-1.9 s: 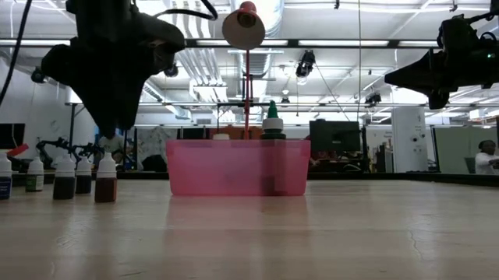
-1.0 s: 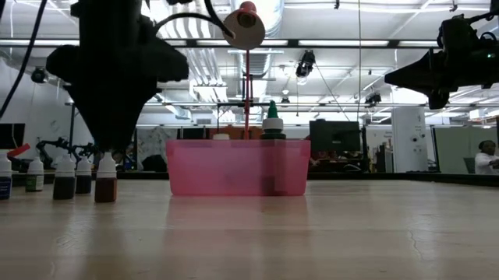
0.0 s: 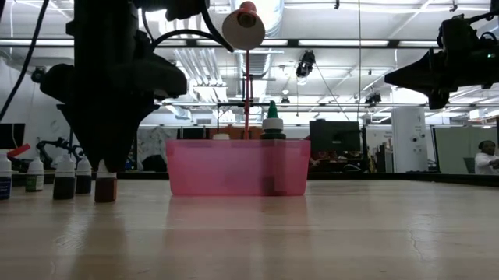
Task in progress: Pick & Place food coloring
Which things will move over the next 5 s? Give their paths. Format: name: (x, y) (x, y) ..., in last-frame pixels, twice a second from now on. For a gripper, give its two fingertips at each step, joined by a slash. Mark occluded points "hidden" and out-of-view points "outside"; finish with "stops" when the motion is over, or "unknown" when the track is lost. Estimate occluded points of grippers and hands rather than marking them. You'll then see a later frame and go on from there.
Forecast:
small red food coloring bottle: (106, 179) (104, 178) (122, 118) (168, 89) (204, 107) hidden hidden hidden hidden hidden hidden
robot's left gripper: (105, 168)/(117, 170) (111, 171)/(115, 171) (130, 120)/(134, 120) (182, 73)/(183, 71) (204, 101)/(206, 100) (222, 139)/(224, 139) (229, 154)/(231, 154) (232, 160)/(234, 160) (230, 161)/(232, 161) (227, 164)/(230, 165) (228, 164)/(231, 165)

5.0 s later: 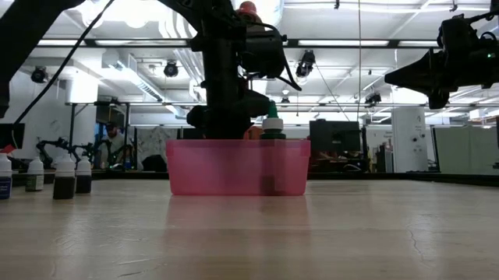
pink plastic bin: (238, 167) (238, 167) (238, 167) (238, 167) (238, 167) (235, 167) (226, 167) stops
large green-capped bottle: (273, 151) (273, 151) (273, 151) (273, 151) (273, 151) (271, 151) (261, 151) stops
robot's left gripper: (228, 164)/(231, 165) (226, 164)/(233, 165) (225, 164)/(232, 164) (207, 155)/(218, 155) (198, 158)/(210, 159) (197, 172)/(209, 173) (194, 176)/(206, 178) (196, 179)/(208, 181) (197, 174)/(209, 176) (189, 172)/(201, 175) (183, 164)/(195, 167)

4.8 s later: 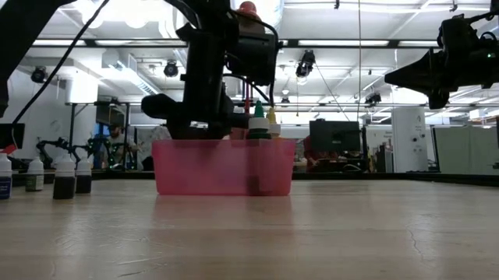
robot's left gripper: (188, 167)/(200, 170) (181, 165)/(193, 168) (178, 169)/(191, 172) (183, 183)/(196, 186) (190, 184)/(202, 187) (192, 186)/(203, 189) (195, 186)/(203, 188) (195, 180)/(199, 181) (201, 160)/(205, 161) (218, 138)/(221, 138) (223, 140)/(226, 140)

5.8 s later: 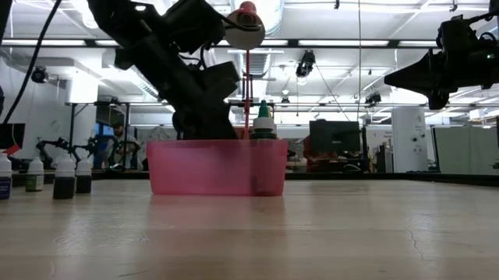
small red food coloring bottle: hidden hidden hidden hidden hidden hidden (191, 83) (180, 49) (180, 41) (176, 77) (178, 95)
robot's left gripper: (239, 149)/(240, 148) (242, 148)/(243, 147) (232, 152)/(234, 152) (230, 157)/(232, 156) (235, 146)/(237, 145) (216, 120)/(218, 118) (197, 73)/(198, 70) (192, 35)/(191, 30) (185, 30)/(185, 24) (182, 74)/(181, 70) (189, 87)/(187, 83)

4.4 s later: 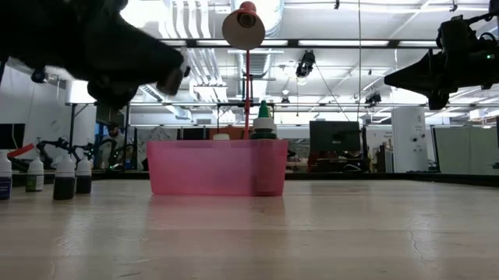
small red food coloring bottle: (175, 72) (182, 97) (157, 90) (126, 92) (123, 147) (128, 175) (124, 184) (124, 192) (119, 195) stops
robot's left gripper: (183, 63)/(182, 59) (189, 89)/(188, 85) (147, 29)/(143, 22) (131, 59)/(126, 52) (137, 115)/(133, 109) (138, 155)/(135, 151) (138, 165)/(134, 161) (135, 172)/(125, 166) (142, 102)/(133, 84) (158, 17)/outside (126, 69)/(113, 33)

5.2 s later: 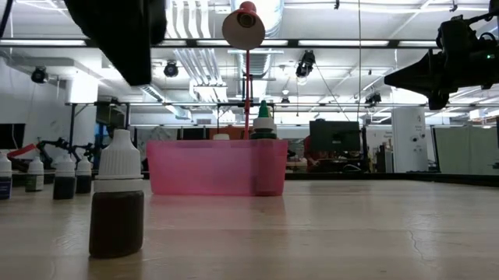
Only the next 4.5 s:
small red food coloring bottle: (118, 195) (118, 195) (118, 195) (118, 194) (146, 139) (180, 72) (211, 93) (214, 126) hidden hidden
robot's left gripper: (141, 75)/(131, 34) (143, 133)/(137, 114) (131, 163)/(122, 146) (129, 184)/(120, 177) (139, 164)/(137, 162) (183, 80)/(183, 77) (212, 94)/(213, 93) (215, 122)/(216, 122) (203, 158)/(203, 158) (207, 159)/(207, 159)

